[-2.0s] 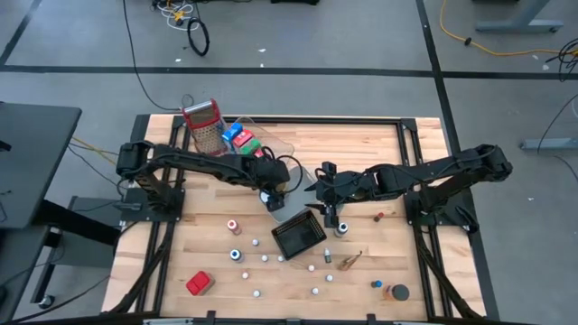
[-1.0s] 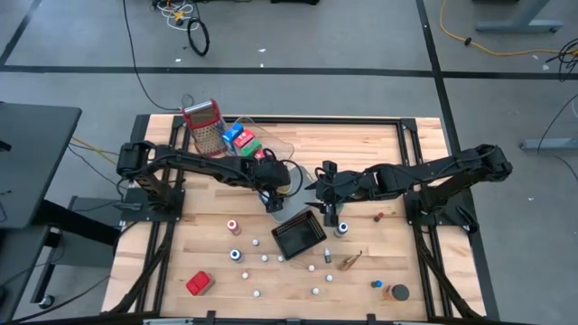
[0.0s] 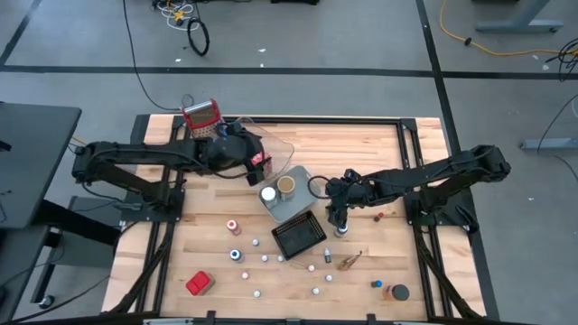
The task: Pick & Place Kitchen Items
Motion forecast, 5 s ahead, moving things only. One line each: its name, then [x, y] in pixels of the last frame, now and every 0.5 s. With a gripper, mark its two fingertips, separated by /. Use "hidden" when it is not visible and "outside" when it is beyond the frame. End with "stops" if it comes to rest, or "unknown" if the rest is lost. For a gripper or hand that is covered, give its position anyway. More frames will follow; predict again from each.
jar with green lid: hidden [331, 208] [331, 209] [320, 197] [306, 184] [300, 180] stops
robot's right gripper: [326, 207]/[332, 192] [330, 210]/[336, 196] [331, 210]/[336, 199] [325, 207]/[328, 195] [304, 185]/[307, 173] [300, 180]/[305, 169] [297, 183]/[301, 172] [291, 186]/[296, 172] [292, 189]/[296, 174] [315, 206]/[315, 192] [344, 253]/[336, 237]

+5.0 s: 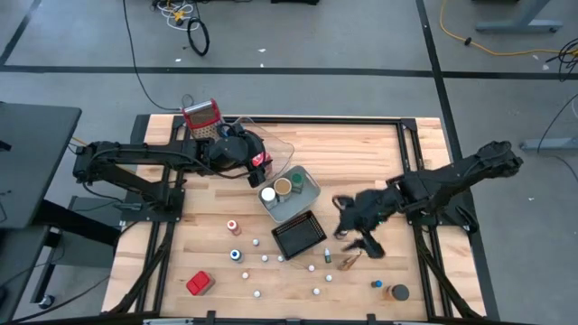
orange spice packet: [350, 262] [350, 262] [350, 262] [350, 262] [345, 261] [324, 238] [301, 183] [304, 195] stops
robot's right gripper: [344, 253]/[336, 237] [365, 278]/[353, 265] [358, 276]/[347, 262] [354, 271]/[347, 262] [344, 262]/[343, 262] [332, 248]/[332, 248] [307, 183]/[307, 183] [302, 189]/[302, 189] [305, 191]/[305, 190] [302, 192]/[302, 191] [302, 195]/[303, 188]

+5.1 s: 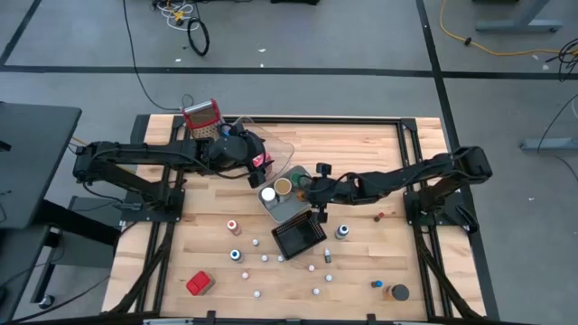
robot's right gripper: [302, 196]/[303, 188] [314, 201]/[314, 191] [354, 255]/[347, 246] [380, 287]/[370, 280] [378, 289]/[368, 282] [393, 299]/[377, 290] [416, 312]/[396, 305] [412, 306]/[394, 299] [412, 312]/[396, 307] [407, 312]/[393, 307] [409, 301]/[393, 293]

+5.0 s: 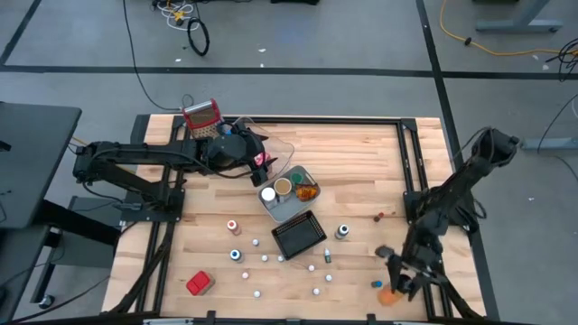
orange spice jar with black lid: [394, 292] [346, 236] [307, 193] [302, 194] [297, 196] stops
robot's right gripper: [409, 301]/[393, 293] [348, 210]/[347, 194] [297, 198]/[298, 185] [284, 204]/[286, 193] [287, 198]/[291, 187] [285, 202]/[289, 187] [283, 205]/[285, 190] [305, 218]/[301, 204] [336, 233]/[329, 219] [345, 237]/[338, 225] [342, 234]/[338, 222]

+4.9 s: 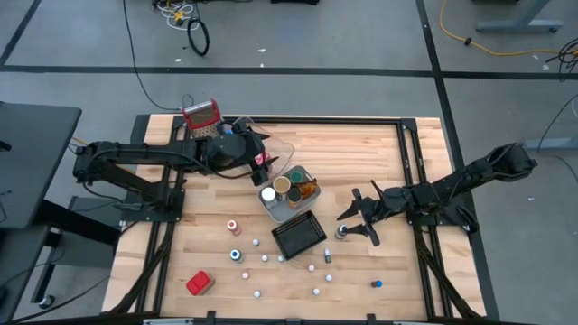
dark blue bottle with white cap: [341, 231] [341, 231] [341, 231] [340, 228] [335, 223] [307, 222] [305, 221] [306, 219] stops
robot's right gripper: [341, 232]/[337, 220] [343, 235]/[339, 223] [343, 237]/[339, 225] [339, 234]/[336, 224] [336, 228]/[332, 218] [306, 226]/[305, 217] [303, 225]/[303, 216] [303, 220]/[304, 211] [302, 219]/[304, 209] [302, 219]/[303, 208] [303, 215]/[303, 199]

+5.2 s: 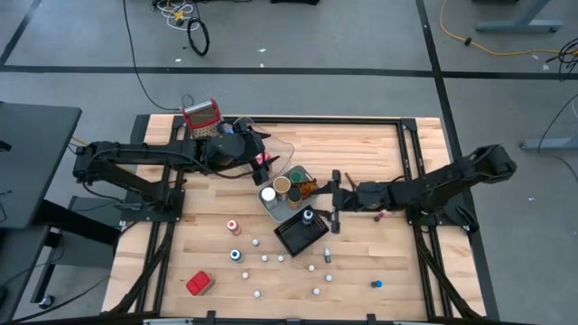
robot's left gripper: [271, 136]/[279, 155] [279, 137]/[287, 157] [272, 125]/[283, 144] [257, 154]/[267, 171] [245, 198]/[251, 216] [233, 208]/[243, 224] [231, 212]/[241, 228] [228, 213]/[239, 228] [225, 218]/[237, 231] [232, 219]/[238, 226] [249, 216]/[253, 224]
robot's right gripper: [307, 209]/[307, 193] [328, 205]/[327, 191] [330, 201]/[329, 186] [328, 172]/[331, 158] [328, 177]/[330, 162] [325, 183]/[326, 168] stops

